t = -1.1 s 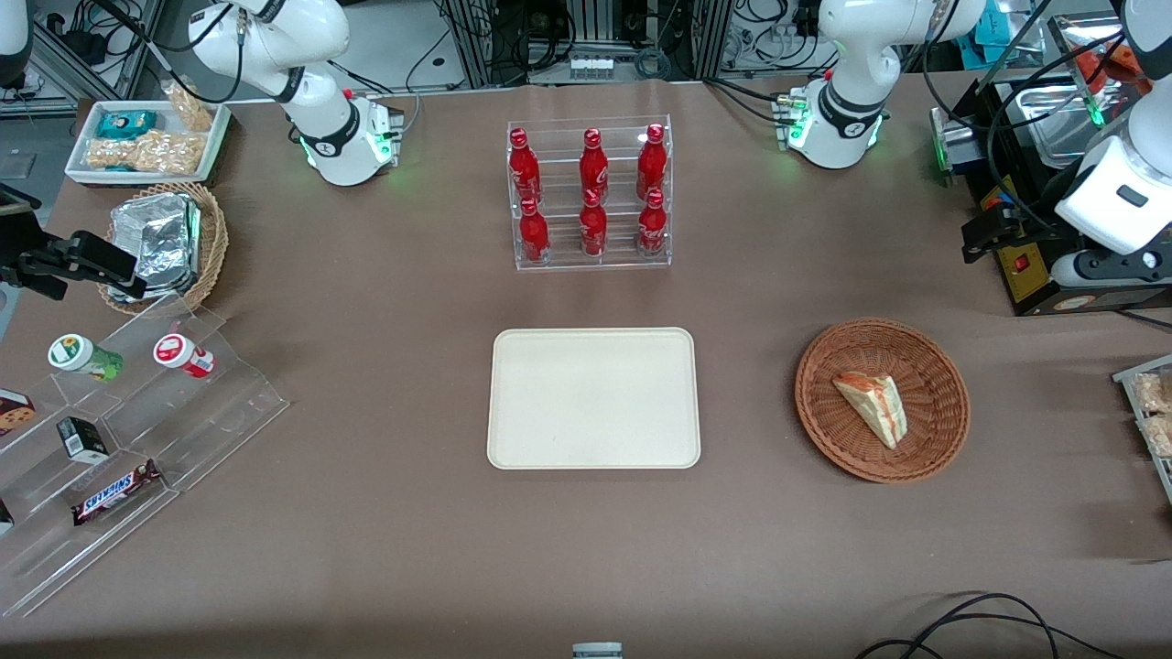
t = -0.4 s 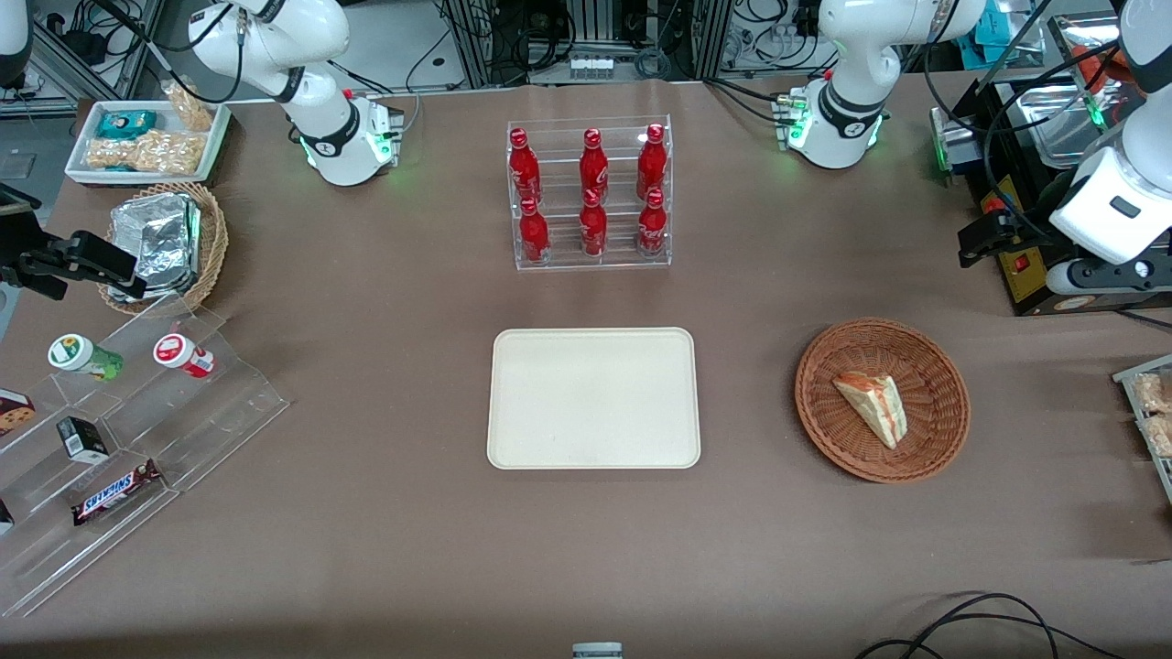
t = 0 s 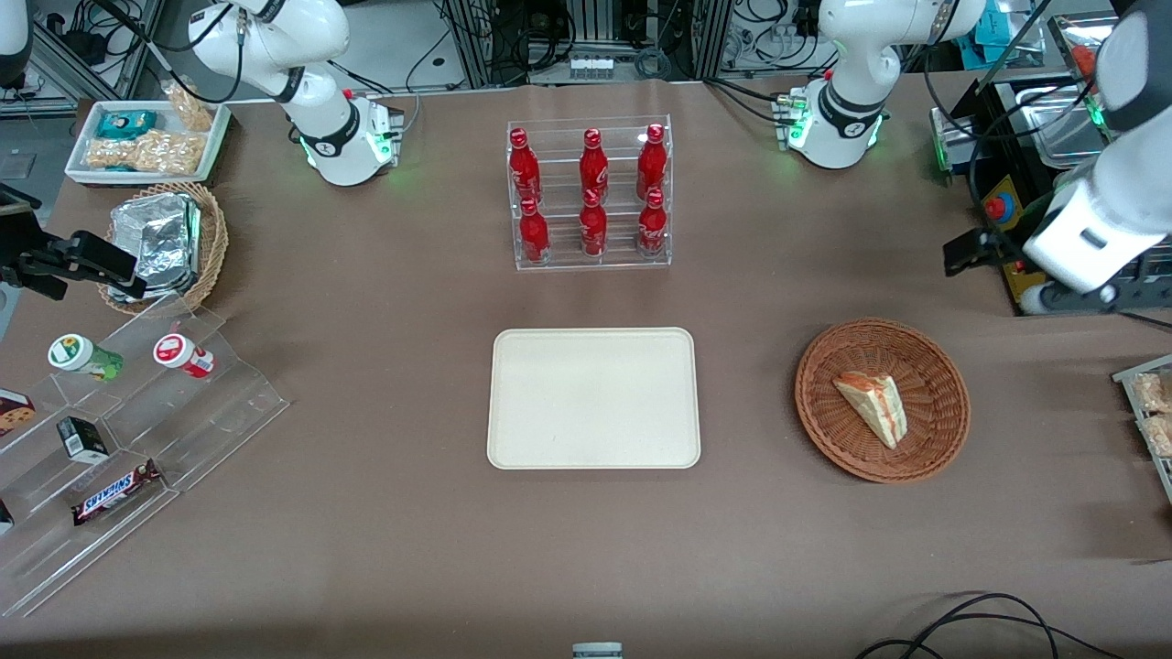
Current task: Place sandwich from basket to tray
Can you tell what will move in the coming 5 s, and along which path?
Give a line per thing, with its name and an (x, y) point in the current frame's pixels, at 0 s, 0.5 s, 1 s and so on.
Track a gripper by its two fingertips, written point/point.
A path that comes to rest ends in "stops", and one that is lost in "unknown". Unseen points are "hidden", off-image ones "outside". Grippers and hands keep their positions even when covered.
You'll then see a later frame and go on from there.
triangular sandwich: (873, 405) (873, 405) (873, 405) (875, 406) (859, 401) (782, 391) (670, 404) (606, 403) stops
gripper: (950, 270)/(1022, 267) (901, 348)/(959, 338) (874, 394)/(916, 366) (867, 403)/(888, 373) (876, 384)/(882, 376) (779, 376)/(786, 371) (659, 384)/(667, 382) (606, 383)/(614, 382) (598, 383)/(608, 381) (579, 380)/(625, 370) (674, 334)/(733, 312)

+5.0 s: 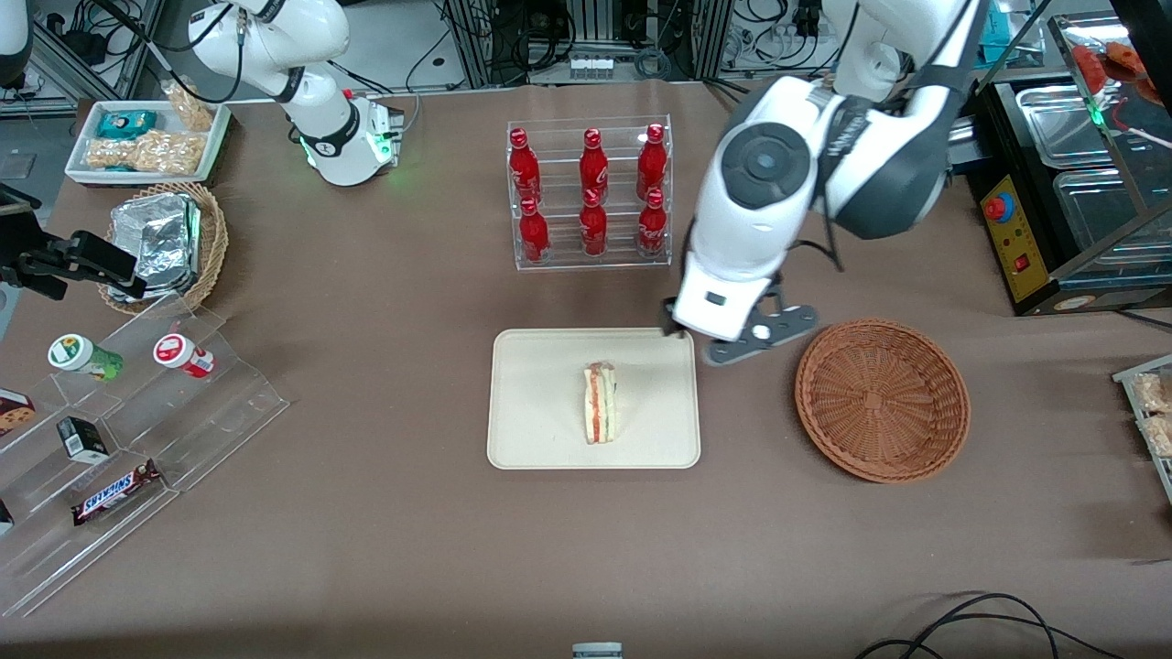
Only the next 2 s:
gripper: (680, 333)/(739, 310) (773, 347)/(829, 316) (860, 315)/(922, 291) (915, 273)/(983, 264) (961, 252)/(1035, 255)

